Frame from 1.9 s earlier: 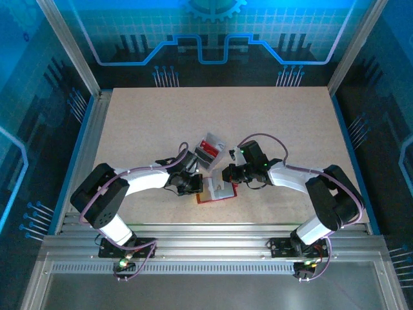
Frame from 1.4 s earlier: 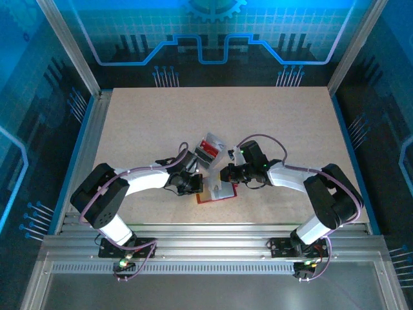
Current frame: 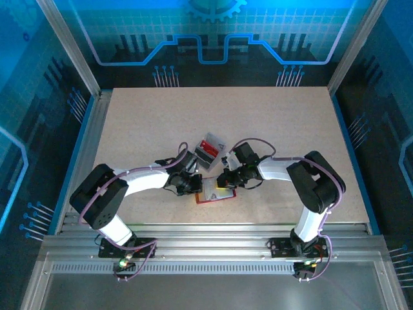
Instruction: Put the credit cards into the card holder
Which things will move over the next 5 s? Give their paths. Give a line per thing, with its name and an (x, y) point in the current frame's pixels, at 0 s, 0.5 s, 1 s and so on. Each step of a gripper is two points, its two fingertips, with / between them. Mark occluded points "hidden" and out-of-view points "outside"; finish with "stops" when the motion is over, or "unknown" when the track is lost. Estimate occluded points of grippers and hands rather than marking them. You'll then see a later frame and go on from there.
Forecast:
white patterned credit card: (210, 189) (208, 190) (207, 190) (205, 190) (203, 191) stops
robot's left gripper: (200, 191)/(200, 191) (197, 188)/(197, 188) (193, 188)/(193, 188) (193, 191)/(193, 191) (193, 191)/(193, 191) (193, 191)/(193, 191) (193, 192)/(193, 192) (195, 191)/(195, 191) (192, 191)/(192, 191) (191, 194)/(191, 194) (190, 197)/(190, 197)
robot's right gripper: (217, 186)/(217, 187) (214, 186)/(214, 186) (212, 186)/(212, 186) (210, 187)/(210, 187) (206, 188)/(207, 188) (205, 189)/(208, 190) (207, 183)/(214, 183) (217, 182)/(224, 180) (215, 183)/(222, 180) (215, 185)/(222, 182) (216, 185)/(216, 185)

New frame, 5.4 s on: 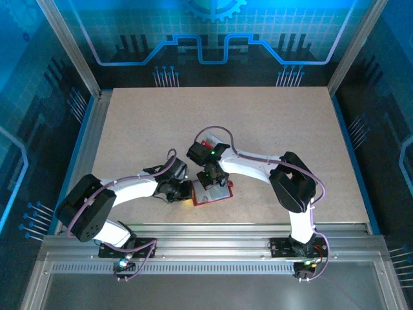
robot's left gripper: (191, 197)/(191, 197) (191, 197)/(191, 197) (189, 194)/(189, 194) (181, 190)/(187, 188) (185, 188)/(192, 185) (192, 171)/(199, 169) (200, 162)/(204, 160) (200, 160)/(205, 158) (200, 159)/(204, 157) (206, 147)/(206, 147) (206, 150)/(206, 150)
robot's right gripper: (211, 183)/(212, 182) (198, 189)/(205, 187) (197, 181)/(205, 178) (220, 161)/(227, 160) (217, 141)/(226, 137) (215, 142)/(224, 137) (218, 141)/(224, 137) (218, 139)/(224, 135) (216, 140)/(224, 135) (215, 140)/(222, 136) (216, 142)/(222, 138)

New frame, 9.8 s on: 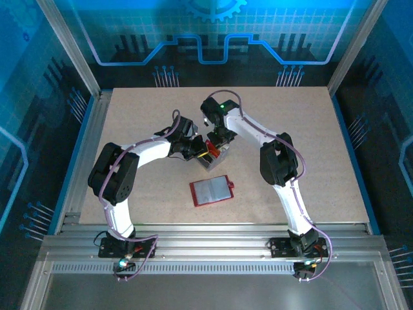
white patterned credit card: (217, 143) (217, 143) (217, 143) (217, 143) (217, 143) (217, 143) (217, 143) (216, 144) (216, 147) (216, 151) (216, 165)
robot's left gripper: (206, 152)/(206, 152) (206, 152)/(206, 152) (206, 152)/(206, 152) (206, 152)/(206, 152) (206, 152)/(206, 152) (206, 152)/(206, 152) (206, 152)/(206, 152) (206, 152)/(206, 152) (202, 152)/(203, 152) (197, 152)/(197, 152) (199, 183)/(201, 183)
robot's right gripper: (219, 146)/(225, 143) (221, 144)/(227, 141) (221, 144)/(227, 140) (221, 144)/(226, 140) (222, 143)/(227, 139) (224, 141)/(229, 137) (224, 139)/(224, 139) (220, 141)/(220, 141) (219, 139)/(220, 138) (218, 139)/(218, 139) (222, 169)/(222, 169)

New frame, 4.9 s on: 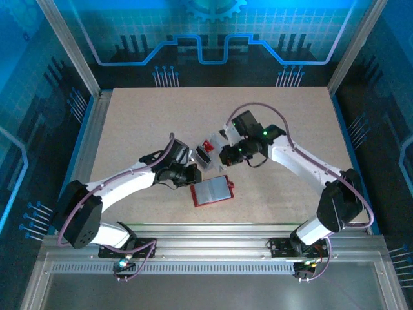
white patterned credit card: (216, 161) (213, 180) (212, 182) (213, 182) (213, 182) (213, 180) (212, 179) (212, 180) (212, 180) (211, 180) (212, 184)
robot's left gripper: (199, 180)/(201, 180) (197, 188)/(199, 188) (196, 192)/(197, 192) stops
robot's right gripper: (222, 161)/(222, 160) (218, 178)/(218, 178) (217, 181)/(217, 181) (219, 181)/(219, 181) (218, 181)/(218, 181) (217, 181)/(218, 181) (217, 178)/(218, 178) (217, 179)/(218, 179) stops

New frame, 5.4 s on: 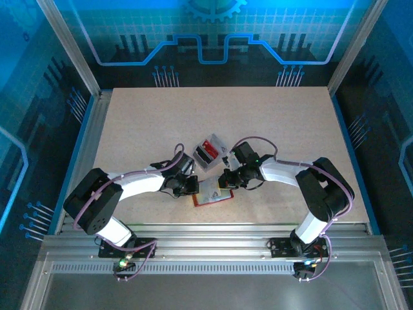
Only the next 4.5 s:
white patterned credit card: (214, 187) (215, 182) (214, 181) (212, 180) stops
robot's right gripper: (219, 187)/(219, 187) (221, 181)/(221, 181) (218, 180)/(218, 180) (217, 180)/(217, 180) (214, 178)/(214, 178) (215, 179)/(215, 179) (219, 179)/(219, 179) (217, 177)/(217, 177) stops

